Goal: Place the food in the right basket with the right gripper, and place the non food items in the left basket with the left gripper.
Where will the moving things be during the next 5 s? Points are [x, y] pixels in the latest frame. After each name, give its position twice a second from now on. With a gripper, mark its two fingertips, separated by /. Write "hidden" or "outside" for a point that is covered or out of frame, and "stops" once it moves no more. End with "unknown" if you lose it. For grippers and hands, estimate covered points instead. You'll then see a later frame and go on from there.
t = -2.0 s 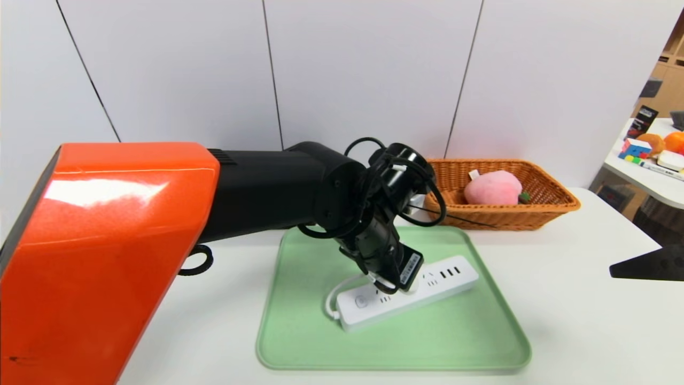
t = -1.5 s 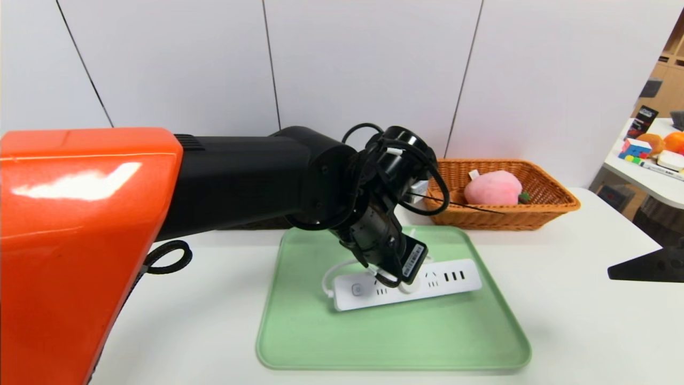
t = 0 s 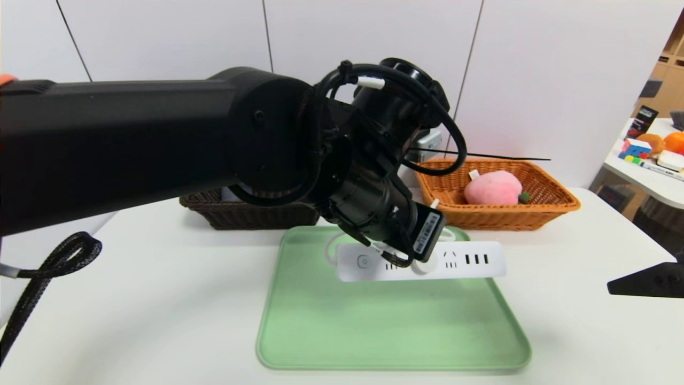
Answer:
white power strip: [419, 259] [396, 212] [348, 171] [299, 150] [268, 149] [261, 160] [253, 162] [250, 162] [252, 165] [253, 171] [255, 179]
robot's left gripper: [413, 234]/[416, 235] [390, 189]/[392, 190] [341, 147]/[344, 147] [289, 123]/[291, 123] [259, 128]/[261, 128] [256, 139]/[258, 140] [248, 143]/[250, 143] [241, 142]/[243, 143] [245, 147]/[247, 148] [248, 153]/[249, 154] [248, 155]/[252, 157]
robot's right gripper: [627, 301]/outside [626, 306]/outside [625, 313]/outside [626, 318]/outside stops

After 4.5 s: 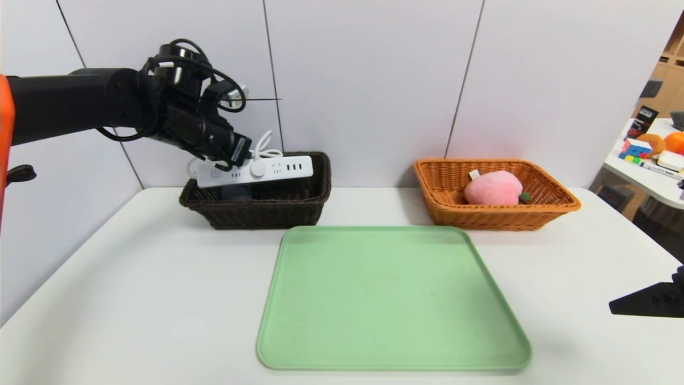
white power strip: [253, 170] [255, 178] [257, 186] stops
robot's left gripper: [248, 153]/[249, 153] [248, 155]/[251, 157] [239, 151]/[263, 160] [232, 138]/[265, 150] [177, 99]/[226, 114] [111, 123]/[177, 145] [0, 184]/[90, 210] outside outside outside outside
robot's right gripper: [629, 322]/outside [628, 321]/outside [626, 321]/outside [621, 315]/outside [605, 257]/[680, 257] [624, 270]/outside outside outside outside stops

